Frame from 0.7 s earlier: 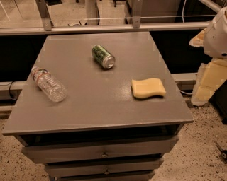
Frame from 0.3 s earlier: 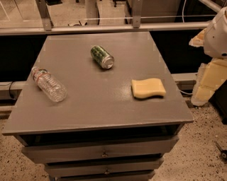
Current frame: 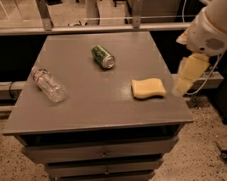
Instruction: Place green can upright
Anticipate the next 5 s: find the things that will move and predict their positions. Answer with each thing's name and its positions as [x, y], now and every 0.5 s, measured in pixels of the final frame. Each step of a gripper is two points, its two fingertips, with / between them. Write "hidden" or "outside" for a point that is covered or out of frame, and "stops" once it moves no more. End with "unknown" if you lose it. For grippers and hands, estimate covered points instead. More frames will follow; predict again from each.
green can: [103, 57] [103, 57] [103, 57] [103, 57] [103, 57] [103, 57] [103, 57] [104, 56] [106, 54] [106, 47] [110, 39]
robot gripper: [177, 94]/[177, 41] [147, 77]/[157, 36] [126, 68]/[141, 35] [111, 63]/[128, 36] [95, 58]/[115, 37] [89, 59]/[114, 41] [87, 62]/[115, 44] [90, 63]/[114, 47] [98, 62]/[112, 52] [98, 54]/[112, 45] [102, 45]/[113, 36]

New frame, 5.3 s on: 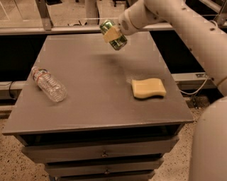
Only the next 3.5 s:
green can: [113, 35] [132, 36] [140, 44] [141, 50] [139, 53] [140, 57] [141, 59] [142, 59]
robot gripper: [105, 40]/[116, 30] [123, 40]/[129, 30] [132, 48]/[137, 37] [135, 55]/[139, 43] [133, 58]/[138, 47] [134, 62]/[139, 51] [139, 70]/[143, 50] [143, 75]/[146, 47]

